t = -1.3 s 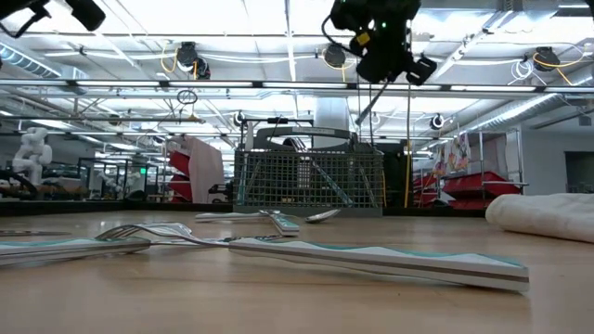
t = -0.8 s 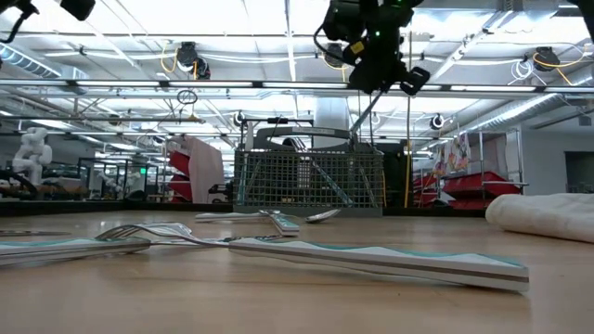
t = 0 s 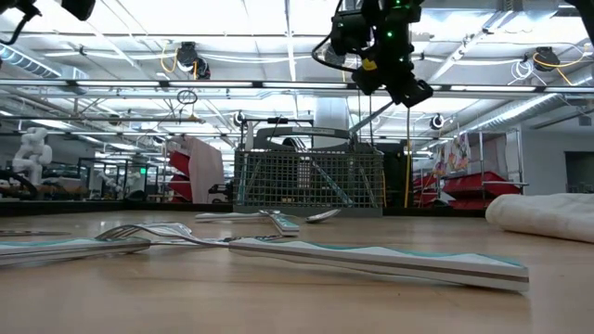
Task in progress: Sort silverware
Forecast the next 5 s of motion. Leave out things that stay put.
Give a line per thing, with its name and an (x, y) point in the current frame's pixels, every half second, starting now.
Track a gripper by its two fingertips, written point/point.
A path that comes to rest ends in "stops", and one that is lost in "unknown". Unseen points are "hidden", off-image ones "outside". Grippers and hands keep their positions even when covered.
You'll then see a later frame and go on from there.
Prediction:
spoon with white and teal handle: (379, 111) (377, 121) (376, 131) (375, 139) (376, 144) (377, 148) (375, 154) (374, 161) stops
robot's right gripper: (397, 103)/(397, 103) (404, 117)/(404, 117) (392, 112)/(392, 112) (385, 123)/(385, 123) (387, 132)/(381, 130) (392, 128)/(382, 124) (395, 124)/(381, 121) (389, 117)/(378, 114) (393, 86)/(385, 79) (366, 51)/(375, 55) (301, 142)/(318, 150)

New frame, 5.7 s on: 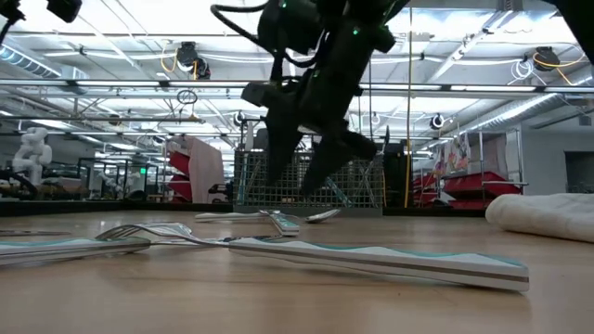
fork with white and teal handle: (281, 222) (281, 222) (293, 173) (283, 92) (303, 71) (317, 70) (323, 100) (329, 130) (331, 156) (323, 171) (323, 171)
robot's right gripper: (268, 186)/(298, 196) (260, 228)/(287, 233) (264, 223)/(264, 223) (269, 30)/(269, 30) (278, 17)/(278, 17) (323, 72)/(323, 72) (329, 86)/(329, 86) (321, 105)/(321, 105) (318, 121)/(320, 124) (320, 105)/(324, 112) (340, 34)/(340, 45)

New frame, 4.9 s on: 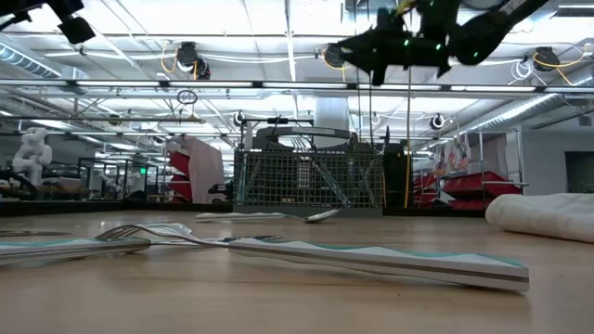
robot's right gripper: (337, 44)/(338, 54) (344, 15)/(341, 30) outside outside outside (484, 2)/(472, 18) (486, 15)/(475, 32) stops

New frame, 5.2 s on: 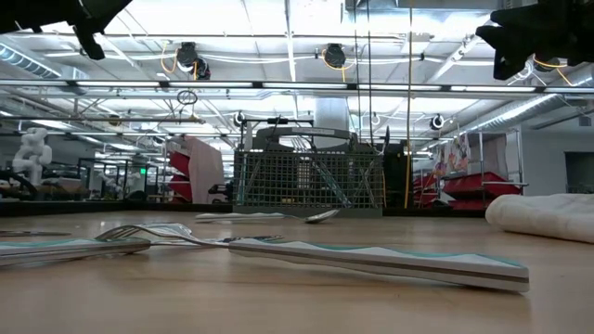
robot's right gripper: (488, 17)/(477, 29) (489, 16)/(477, 28) (489, 13)/(477, 30) (489, 10)/(477, 27) (486, 7)/(475, 25) (483, 15)/(473, 32) outside/(471, 15) outside outside (384, 85)/(389, 95) (344, 155)/(359, 165)

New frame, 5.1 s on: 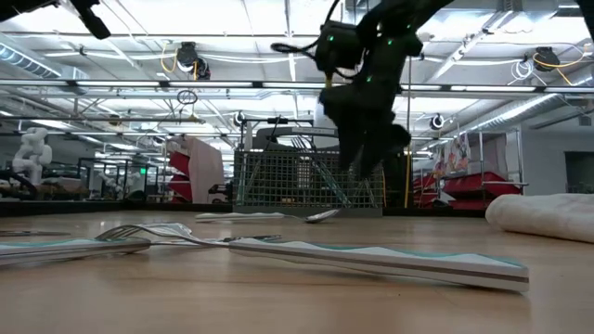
spoon with white and teal handle: (267, 217) (267, 217) (267, 217) (257, 217) (244, 194) (259, 104) (296, 102) (337, 96) (372, 91) (380, 107) (375, 136)
robot's right gripper: (340, 169)/(358, 178) (319, 194)/(342, 208) (319, 199)/(341, 213) (306, 217)/(324, 230) (306, 215)/(306, 215) (315, 67)/(315, 68) (366, 41)/(366, 41) (349, 70)/(349, 70) (407, 51)/(407, 51) (401, 69)/(401, 69) (386, 99)/(386, 99)

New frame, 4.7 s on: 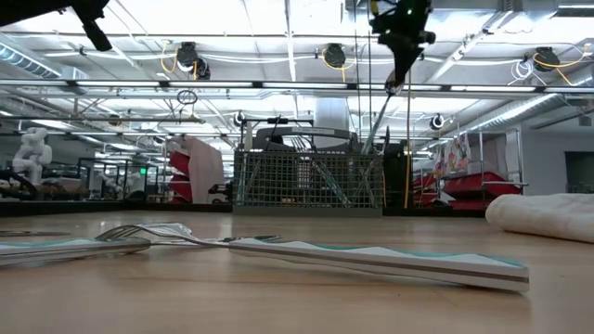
spoon with white and teal handle: (379, 120) (373, 148) (372, 160) stops
robot's right gripper: (398, 81)/(398, 81) (382, 108)/(382, 108) (377, 88)/(381, 86) (384, 5)/(389, 10) (385, 4)/(390, 11) (386, 3)/(388, 8) outside/(387, 7) outside/(388, 7) outside/(387, 6) outside outside

